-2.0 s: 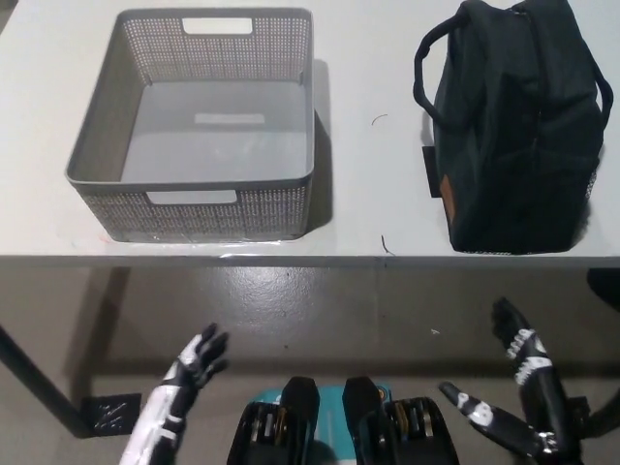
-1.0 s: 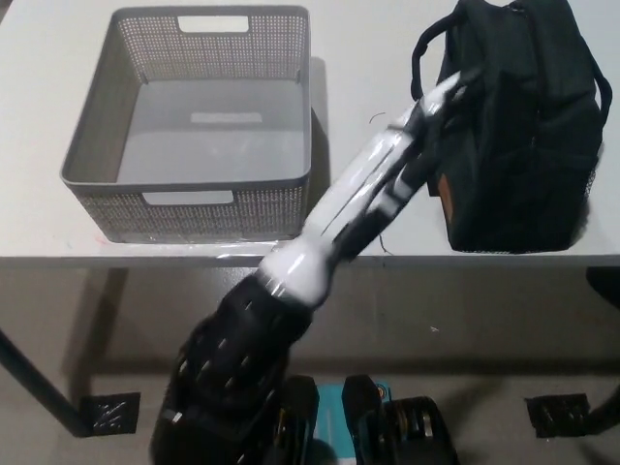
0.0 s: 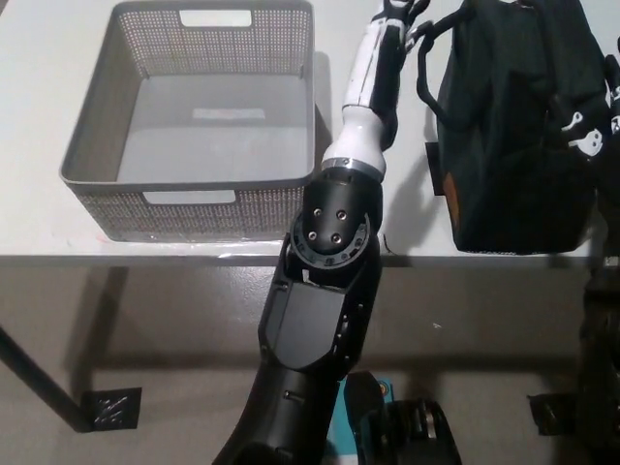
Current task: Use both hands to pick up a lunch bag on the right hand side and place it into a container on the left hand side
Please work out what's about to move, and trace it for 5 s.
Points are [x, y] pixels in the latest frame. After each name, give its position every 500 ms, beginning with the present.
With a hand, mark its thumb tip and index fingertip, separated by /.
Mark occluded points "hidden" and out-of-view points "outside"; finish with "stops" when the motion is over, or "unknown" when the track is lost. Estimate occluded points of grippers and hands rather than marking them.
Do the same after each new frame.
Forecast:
black lunch bag: [517, 126] [517, 126] [517, 126] [517, 126] [513, 119] [499, 104] [471, 104] [438, 111] [486, 128] [522, 135] [501, 98]
left hand: [429, 25]/[415, 0] [425, 14]/[436, 31] [428, 38]/[433, 58] [436, 45]/[437, 71] [433, 48]/[434, 77] [423, 55]/[423, 81] [407, 59]/[408, 77] [389, 59]/[389, 81] [451, 80]/[444, 96] [500, 86]/[482, 103] [478, 30]/[456, 53]
right hand: [554, 98]/[609, 56] [552, 99]/[604, 61] outside outside [573, 55]/[611, 65] [555, 51]/[582, 55] [523, 61]/[535, 63] [491, 87]/[506, 76] [540, 112]/[558, 95] [568, 125]/[584, 102] [537, 38]/[559, 22]

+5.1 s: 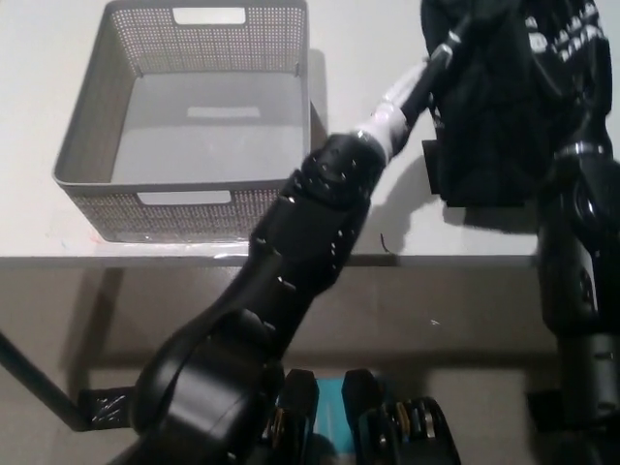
black lunch bag: [494, 89] [476, 39] [402, 12] [258, 14] [170, 50] [204, 62] [240, 88] [238, 92] stops
left hand: [471, 16]/[449, 41] [406, 0]/[389, 0] [305, 0]/[286, 0] [155, 0]/[131, 0] [64, 0]/[57, 0] [121, 0]/[110, 2] outside outside [55, 119]/[95, 72] [79, 225]/[142, 142] [135, 343]/[189, 277]
right hand: [529, 15]/[552, 2] [521, 0]/[556, 0] outside outside [191, 0]/[218, 0] [218, 2]/[244, 0] [332, 41]/[349, 0] [418, 88]/[438, 23] [442, 157]/[483, 57] [513, 275]/[573, 147] [476, 361]/[525, 264]

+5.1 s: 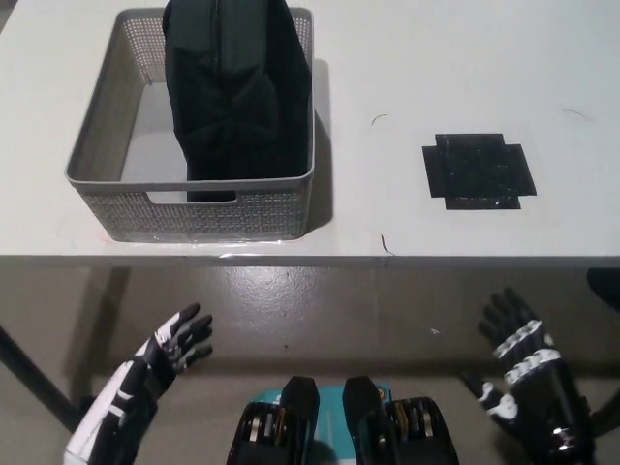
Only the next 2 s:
left hand: [147, 366]/[198, 306] [171, 384]/[207, 345] [170, 403]/[204, 359] [167, 407]/[201, 368] [167, 407]/[201, 371]
right hand: [462, 376]/[508, 289] [434, 395]/[469, 323] [429, 417]/[467, 343] stops

